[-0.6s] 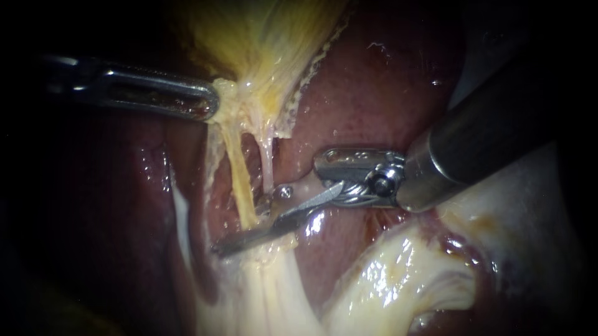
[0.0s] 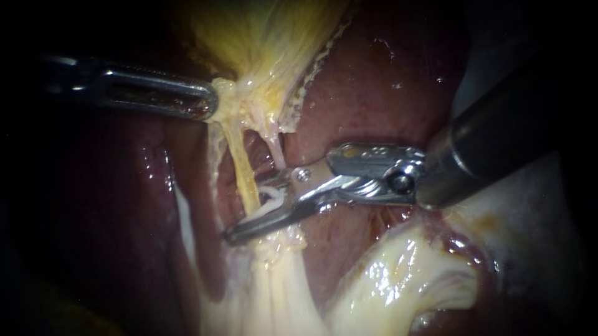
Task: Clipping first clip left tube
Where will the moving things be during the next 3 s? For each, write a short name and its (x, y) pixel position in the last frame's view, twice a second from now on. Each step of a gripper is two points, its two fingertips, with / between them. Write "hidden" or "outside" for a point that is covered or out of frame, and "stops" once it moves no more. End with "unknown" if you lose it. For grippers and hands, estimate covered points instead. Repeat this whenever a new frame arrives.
white surgical clip: (259, 207) (269, 212) (279, 217) (266, 238) (249, 256) (246, 254) (244, 245)
yellow tissue tube: (243, 171) (245, 175) (246, 180) (243, 187) stops
right gripper: (226, 238)/(233, 199) (238, 245)/(241, 203) (249, 252)/(249, 208) (243, 276)/(235, 227) (226, 294)/(215, 249) (217, 285)/(211, 260) (213, 269)/(208, 257)

